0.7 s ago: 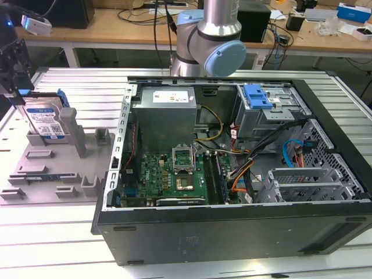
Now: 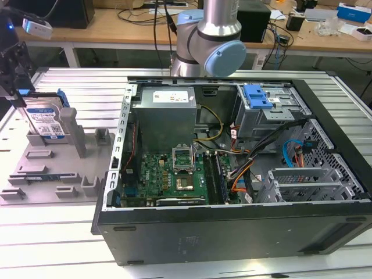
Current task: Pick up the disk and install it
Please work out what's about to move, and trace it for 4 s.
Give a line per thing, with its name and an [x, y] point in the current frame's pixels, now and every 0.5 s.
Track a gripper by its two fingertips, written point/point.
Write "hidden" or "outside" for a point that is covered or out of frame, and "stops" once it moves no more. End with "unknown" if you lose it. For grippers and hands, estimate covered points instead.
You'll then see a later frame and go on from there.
gripper: [29, 94]/[20, 107] [30, 96]/[22, 109] [31, 98]/[23, 111] [31, 100]/[24, 111] stops

